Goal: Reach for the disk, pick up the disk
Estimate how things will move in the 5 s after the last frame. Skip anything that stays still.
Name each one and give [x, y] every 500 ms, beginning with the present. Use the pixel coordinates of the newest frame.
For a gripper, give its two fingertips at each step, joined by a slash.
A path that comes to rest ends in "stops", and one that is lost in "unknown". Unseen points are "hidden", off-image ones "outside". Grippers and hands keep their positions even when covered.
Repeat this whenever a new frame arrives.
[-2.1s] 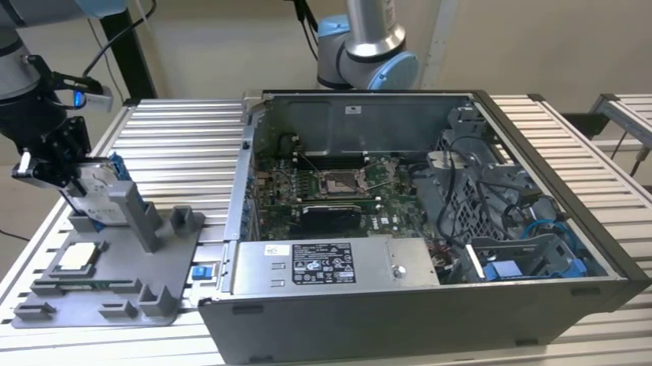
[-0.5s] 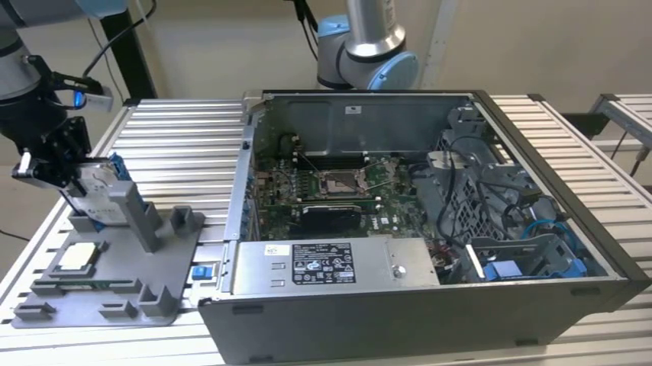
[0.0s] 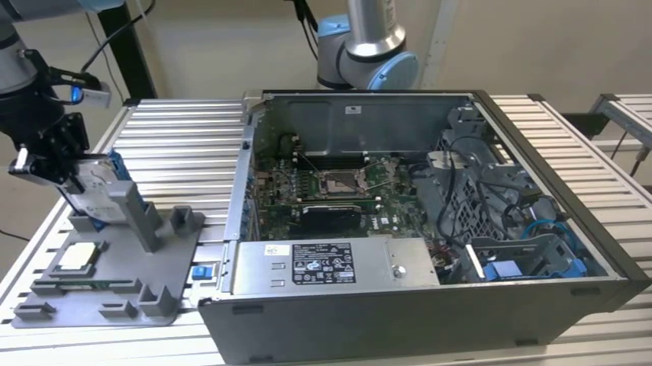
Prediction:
hard disk in blue caddy: [100, 188] [95, 182] [92, 177] [89, 173] [86, 168] [83, 163] [80, 159] [77, 155] [75, 150] [72, 145] [69, 140]
gripper: [82, 193]/[82, 193] [78, 187]/[78, 187] [74, 182]/[74, 182] [71, 178]/[71, 178] [68, 173]/[68, 173] [65, 169]/[65, 169] [62, 164]/[62, 164] [59, 159]/[59, 159] [55, 154]/[55, 154] [52, 149]/[52, 149] [48, 144]/[48, 144]

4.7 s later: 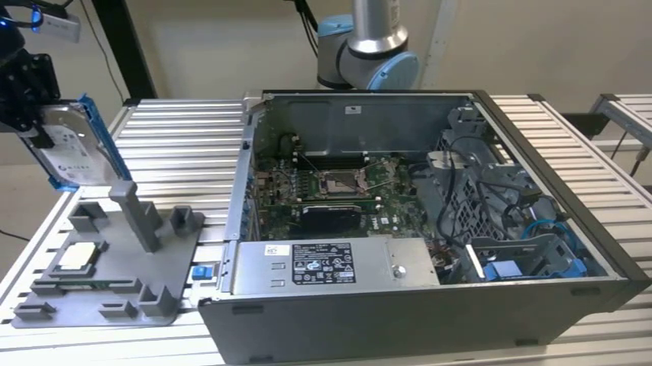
hard disk in blue caddy: [71, 143] [68, 137] [65, 133] [63, 129] [60, 124] [56, 118] [52, 111] [48, 104] [43, 96] [38, 87] [33, 78]
gripper: [50, 147]/[50, 147] [47, 142]/[47, 142] [44, 137]/[44, 137] [42, 134]/[42, 134] [39, 129]/[39, 129] [34, 123]/[34, 123] [30, 116]/[30, 116] [25, 109]/[25, 109] [20, 101]/[20, 101] [14, 94]/[14, 94] [8, 84]/[8, 84]

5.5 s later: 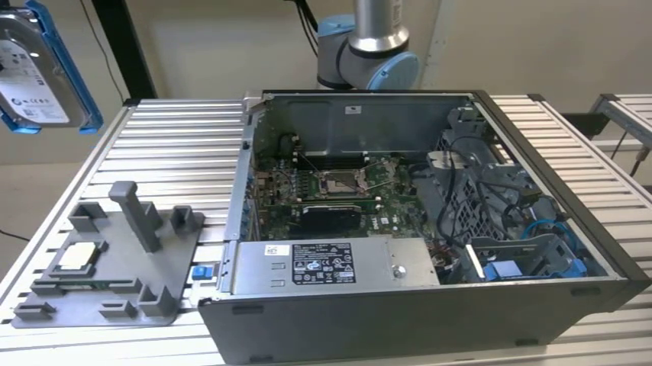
hard disk in blue caddy: [28, 69] [24, 62] [23, 60] [23, 60] [33, 60] [43, 59] [52, 59] [63, 59] [75, 59] [84, 59] [94, 59]
gripper: [1, 73]/[1, 73] outside outside outside [0, 65]/[0, 65] [13, 65]/[13, 65] [26, 64]/[26, 64] [38, 64]/[38, 64] [50, 64]/[50, 64] [62, 64]/[62, 64] [74, 64]/[74, 64]

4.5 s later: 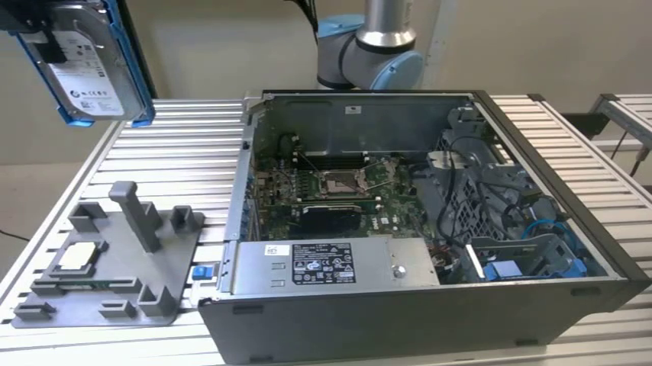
hard disk in blue caddy: [84, 59] [94, 59] [105, 59] [118, 59] [132, 59] [144, 59] [155, 59] [166, 59] [177, 59] [187, 59] [198, 59]
gripper: [62, 64]/[62, 64] [74, 64]/[74, 64] [86, 64]/[86, 64] [98, 63]/[98, 63] [110, 63]/[110, 63] [122, 63]/[122, 63] [134, 63]/[134, 63] [146, 63]/[146, 63] [157, 62]/[157, 62] [169, 62]/[169, 62] [180, 62]/[180, 62]

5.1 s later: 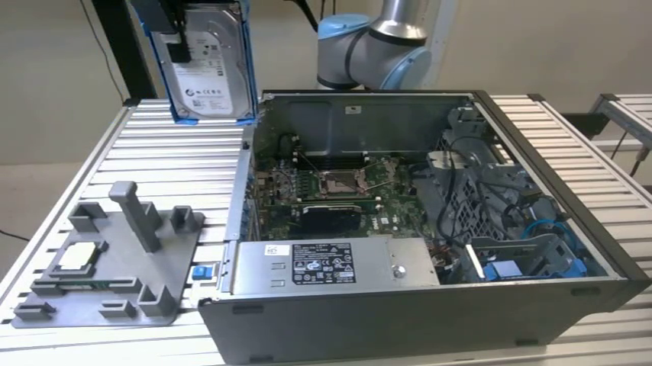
hard disk in blue caddy: [200, 59] [210, 59] [220, 58] [231, 58] [242, 58] [253, 58] [265, 58] [276, 58] [287, 58] [298, 58] [309, 58]
gripper: [182, 62]/[182, 62] [193, 62]/[193, 62] [204, 62]/[204, 62] [215, 62]/[215, 62] [225, 62]/[225, 62] [236, 61]/[236, 61] [246, 61]/[246, 61] [257, 61]/[257, 61] [267, 61]/[267, 61] [278, 61]/[278, 61] [288, 61]/[288, 61]

